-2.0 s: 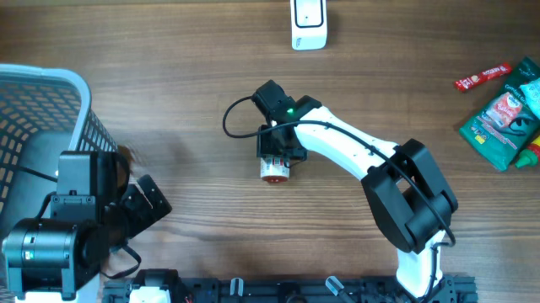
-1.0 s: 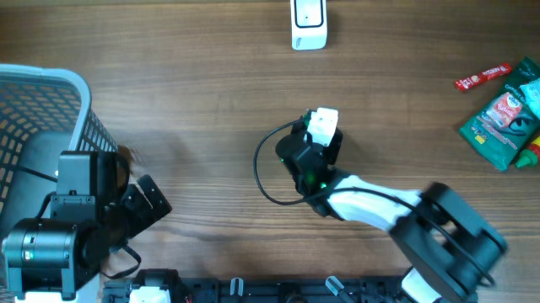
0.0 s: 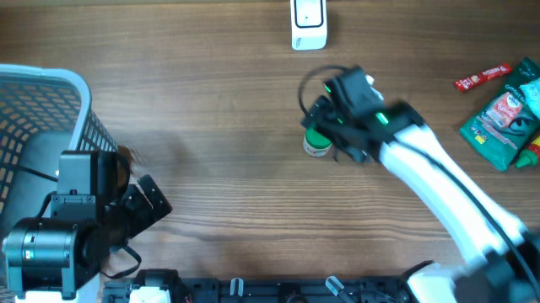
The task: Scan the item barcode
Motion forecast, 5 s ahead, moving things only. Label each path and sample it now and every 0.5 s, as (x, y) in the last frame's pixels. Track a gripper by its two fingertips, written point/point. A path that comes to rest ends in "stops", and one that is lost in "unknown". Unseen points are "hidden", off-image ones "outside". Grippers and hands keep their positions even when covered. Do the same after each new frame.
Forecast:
small white jar with green lid: (318, 138) (318, 138) (316, 137) (322, 166) (315, 196) hidden hidden hidden hidden (471, 104) hidden
robot's right gripper: (310, 116)/(346, 140) (312, 115)/(330, 149) (313, 129)/(324, 151) (306, 153)/(327, 165) (286, 199)/(308, 213) (303, 189)/(328, 199) (358, 90)/(384, 107) (302, 21)/(329, 23) (296, 6)/(319, 7) (450, 70)/(471, 86) (498, 29)/(529, 61)

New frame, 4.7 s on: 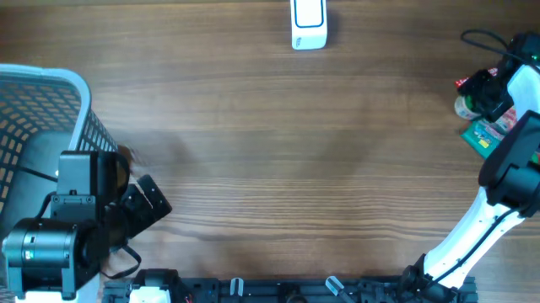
robot's left gripper: (111, 227)/(158, 197) (111, 227)/(158, 197) (111, 227)/(158, 197) (111, 227)/(158, 197) (111, 227)/(158, 197) (111, 227)/(158, 197) (111, 227)/(158, 197) (103, 229)/(152, 200) (130, 151)/(179, 155) (147, 158)/(192, 159) (147, 160)/(192, 161)
robot's right gripper: (462, 95)/(480, 112) outside/(532, 20) (431, 93)/(482, 113) (406, 106)/(455, 117) (391, 145)/(438, 131) (383, 161)/(426, 142) (383, 156)/(421, 155) stops

